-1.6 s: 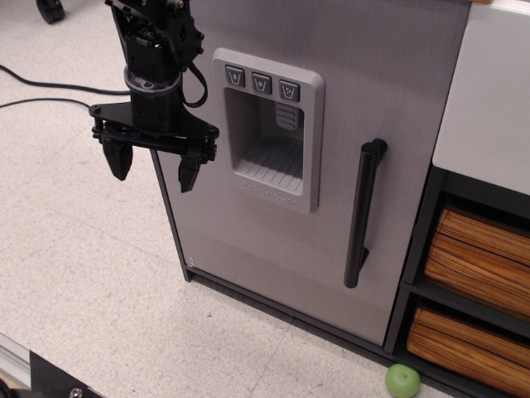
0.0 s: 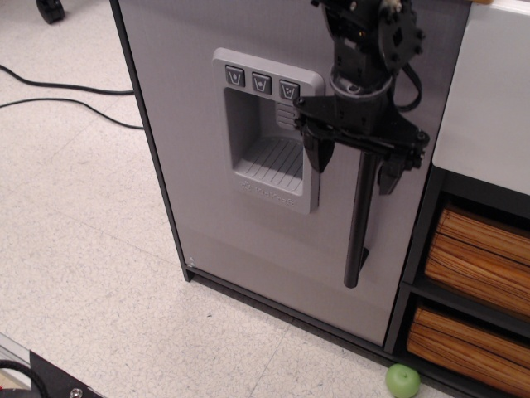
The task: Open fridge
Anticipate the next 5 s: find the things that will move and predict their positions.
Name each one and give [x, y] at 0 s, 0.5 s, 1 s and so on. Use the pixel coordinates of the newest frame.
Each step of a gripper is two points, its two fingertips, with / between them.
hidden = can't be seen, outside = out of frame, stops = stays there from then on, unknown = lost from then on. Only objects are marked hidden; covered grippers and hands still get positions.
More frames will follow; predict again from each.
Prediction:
grey toy fridge door with black handle: [290, 144] [290, 144] [289, 146] [283, 154] [270, 168] [268, 169] [268, 169] [268, 169] [268, 169] [264, 171] [245, 182]
black robot gripper: [320, 172]/[384, 195] [341, 161]/[395, 180] [348, 170]/[376, 180] [332, 187]/[356, 196] [276, 205]/[306, 218] [233, 234]/[288, 263] [305, 282]/[369, 318] [362, 283]/[428, 320] [390, 256]/[458, 289] [402, 229]/[471, 257] [347, 200]/[413, 225]

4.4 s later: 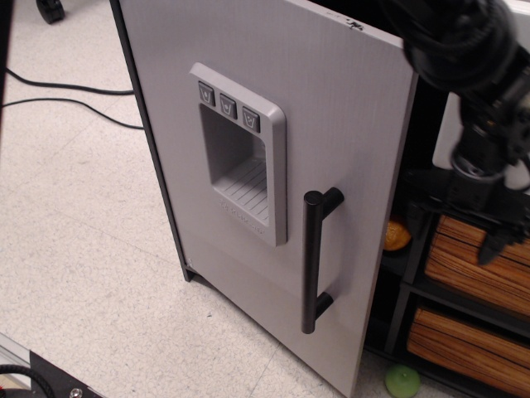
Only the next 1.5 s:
grey toy fridge door with black handle: [268, 169] [249, 180] [211, 195] [161, 211]
black robot gripper: [413, 235]/[483, 264] [358, 206]/[425, 232] [280, 193]/[349, 215] [192, 200]/[267, 221]

